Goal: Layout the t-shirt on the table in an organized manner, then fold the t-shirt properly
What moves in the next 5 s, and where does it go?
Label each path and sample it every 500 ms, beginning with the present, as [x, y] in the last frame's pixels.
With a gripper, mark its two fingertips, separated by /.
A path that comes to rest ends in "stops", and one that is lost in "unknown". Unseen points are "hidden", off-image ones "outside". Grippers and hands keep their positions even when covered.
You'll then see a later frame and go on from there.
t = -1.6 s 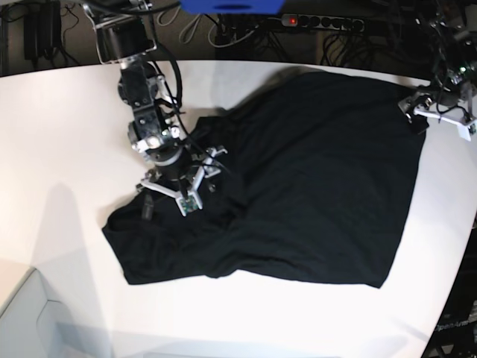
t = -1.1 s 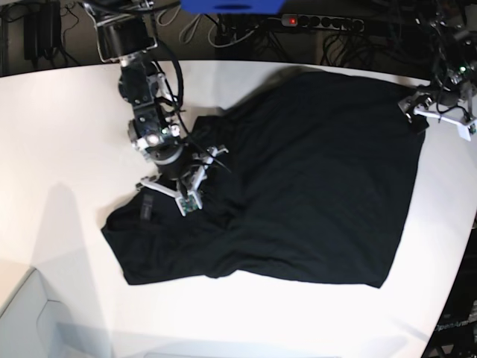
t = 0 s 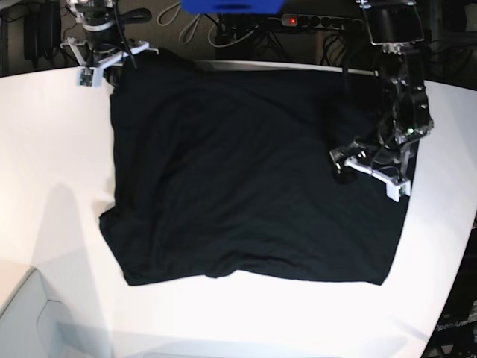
black t-shirt: [252, 173] [252, 170] [253, 168] [256, 165] [268, 160] [280, 155] [279, 154] [277, 153] [279, 152] [287, 148] [298, 144]
robot's left gripper: [375, 164]/[337, 177] [382, 175]/[344, 187] [383, 170]/[345, 182] [388, 167]/[350, 178] [406, 148]/[369, 161] stops
robot's right gripper: [119, 86]/[117, 86] [160, 48]/[158, 48] [167, 38]/[156, 39] [79, 74]/[65, 71] [143, 199]/[122, 199] [152, 171]/[131, 171] [130, 221]/[109, 221] [150, 245]/[124, 244] [172, 240]/[150, 242] [157, 274]/[154, 275] [221, 143]/[218, 146]

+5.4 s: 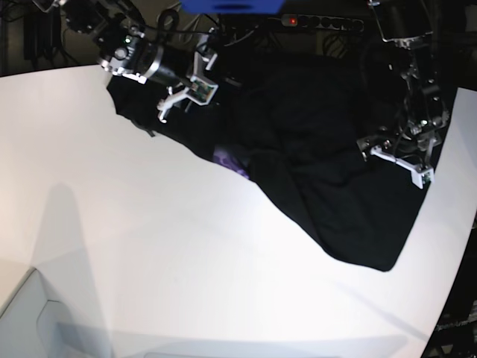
black t-shirt: [309, 139] [309, 139] [309, 139] [296, 142] [276, 154] [265, 157] [264, 157] [264, 157] [263, 158] [254, 171] [247, 180]
robot's left gripper: [404, 149]/[367, 163] [403, 150]/[366, 164] [403, 150]/[366, 164] [403, 150]/[366, 164] [396, 149]/[359, 164] [395, 150]/[358, 165] [397, 150]/[360, 165] [395, 164]/[357, 178] [411, 160]/[374, 174] [414, 166]/[379, 182] [398, 180]/[363, 197]
robot's right gripper: [239, 85]/[227, 103] [237, 108]/[222, 126] [231, 106]/[216, 122] [203, 169]/[202, 169] [169, 275]/[168, 276] [173, 296]/[168, 299] [128, 274]/[103, 281] [165, 225]/[137, 233] [180, 170]/[153, 177] [164, 216]/[139, 219] [159, 239]/[134, 244]

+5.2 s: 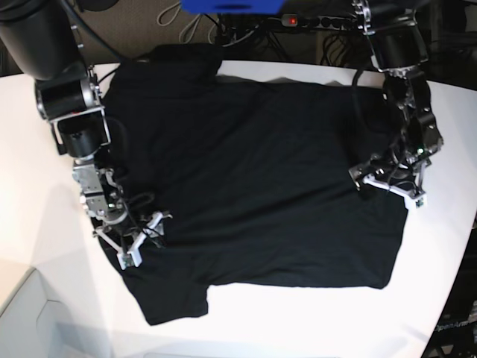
black t-shirt: [245, 183] [245, 183] [243, 184] [241, 190] stops
robot's left gripper: [395, 175]/[359, 192] [416, 177]/[376, 192] [412, 148]/[375, 160] [413, 159]/[378, 172] [431, 138]/[395, 153] [437, 108]/[402, 124] [429, 102]/[393, 113] [424, 103]/[407, 108] [421, 107]/[408, 112] [419, 113]/[406, 117] [407, 117]/[400, 120]
robot's right gripper: [161, 245]/[137, 250] [140, 233]/[112, 238] [152, 173]/[125, 175] [151, 188]/[124, 189] [148, 173]/[118, 179] [148, 110]/[118, 113] [148, 95]/[118, 99] [135, 95]/[106, 98] [134, 81]/[104, 84] [136, 75]/[106, 78] [137, 67]/[108, 70]

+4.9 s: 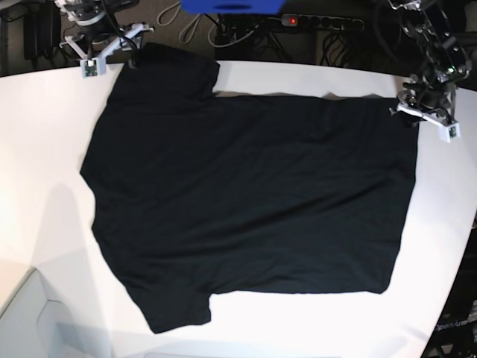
black t-shirt: [240, 192] [240, 192] [240, 192] [241, 192] [242, 191] [243, 201] [243, 218] [241, 225] stops
robot's left gripper: [412, 116]/[400, 120] [402, 119]/[402, 120] [402, 119]/[401, 119] [402, 119]/[401, 119] [411, 114]/[410, 115] [419, 137]/[418, 137] [424, 173]/[423, 174] [421, 192]/[421, 193] [406, 219]/[405, 220] [409, 215]/[399, 221] [428, 198]/[415, 205]
robot's right gripper: [136, 69]/[108, 72] [137, 72]/[107, 74] [135, 76]/[113, 77] [144, 77]/[142, 77] [118, 109]/[116, 109] [117, 146]/[115, 146] [117, 176]/[115, 176] [120, 179]/[118, 179] [122, 186]/[120, 186] stops

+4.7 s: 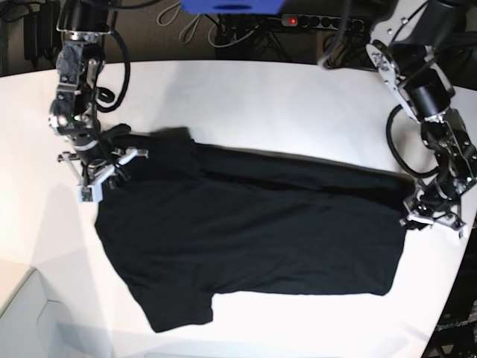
robot's left gripper: [417, 217]/[403, 225] [433, 197]/[419, 205] [430, 182]/[417, 190] [418, 185]/[408, 191] [411, 187]/[411, 188] stops
robot's right gripper: [118, 187]/[117, 187] [119, 185]/[117, 185] [119, 185]/[117, 185] [119, 185]/[117, 185] [118, 187]/[117, 187] [115, 185]/[93, 185] [129, 152]/[108, 153] [141, 143]/[120, 143] [131, 150]/[130, 150] [125, 173]/[123, 173] [134, 152]/[116, 152]

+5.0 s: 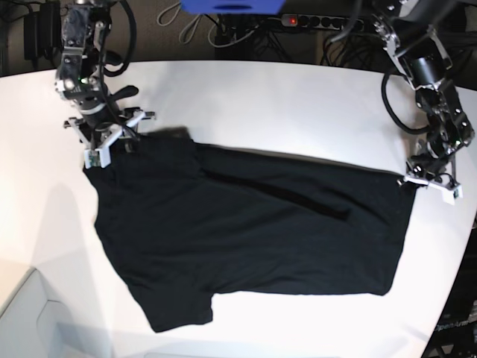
robot's right gripper: [134, 152]/[116, 152] [133, 153]/[121, 153] [125, 167]/[124, 167] [121, 172]/[120, 172] [129, 154]/[112, 154] [127, 149]/[117, 150] [118, 176]/[117, 176] [116, 227]/[115, 227] [145, 246]/[133, 246] [126, 203]/[107, 203] [121, 158]/[103, 157]

